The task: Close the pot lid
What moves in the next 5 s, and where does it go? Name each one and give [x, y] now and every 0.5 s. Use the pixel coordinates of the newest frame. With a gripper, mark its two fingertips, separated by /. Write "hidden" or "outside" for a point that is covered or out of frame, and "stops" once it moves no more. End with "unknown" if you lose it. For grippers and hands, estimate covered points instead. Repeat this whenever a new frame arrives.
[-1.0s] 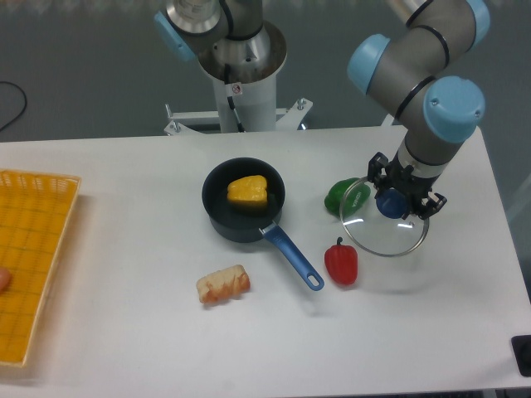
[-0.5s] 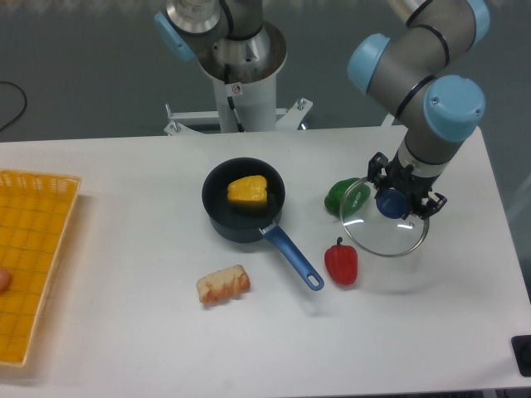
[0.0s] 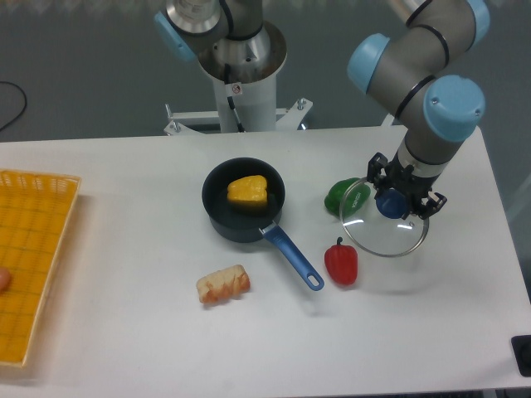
glass lid with blue knob: [385, 216] [373, 216] [339, 206] [300, 197] [278, 194] [256, 190] [251, 190] [247, 191] [245, 192] stops
gripper: [402, 213]/[383, 199] [391, 212]/[371, 198] [360, 200]/[341, 187] [315, 192]/[296, 178] [282, 185]/[265, 171] [270, 186]/[254, 172] [263, 187]/[247, 173] [260, 188]/[245, 174] [257, 191]/[242, 177] [255, 190]/[240, 176] [261, 194]/[235, 169]

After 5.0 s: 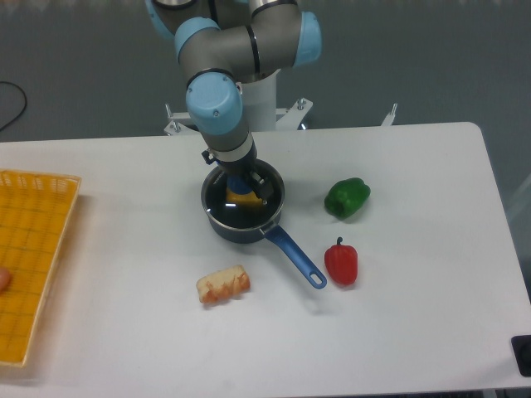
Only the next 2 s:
gripper: [261, 194]/[235, 169] [267, 198]/[237, 171] [310, 199]/[272, 176] [375, 188]/[336, 164] [444, 167]/[407, 140]

